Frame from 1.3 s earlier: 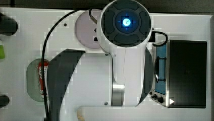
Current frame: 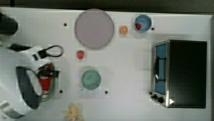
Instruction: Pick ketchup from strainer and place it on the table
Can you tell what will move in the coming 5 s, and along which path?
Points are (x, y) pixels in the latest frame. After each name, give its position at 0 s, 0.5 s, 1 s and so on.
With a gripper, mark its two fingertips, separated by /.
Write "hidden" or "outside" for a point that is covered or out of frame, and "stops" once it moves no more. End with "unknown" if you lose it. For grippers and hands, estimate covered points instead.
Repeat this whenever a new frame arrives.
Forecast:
gripper: (54, 73)/(35, 69) (33, 78)/(14, 78) (42, 77)/(25, 77) (50, 82)/(35, 80) (49, 80)/(39, 79) (49, 81)/(39, 80) (43, 76)/(31, 74) (61, 59)/(49, 55) (112, 56)/(102, 49) (126, 73)/(118, 65) (117, 75)/(106, 69)

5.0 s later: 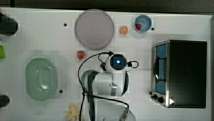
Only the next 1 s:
gripper: (116, 76)/(106, 69) (118, 73)/(106, 65) (125, 57)/(109, 44)

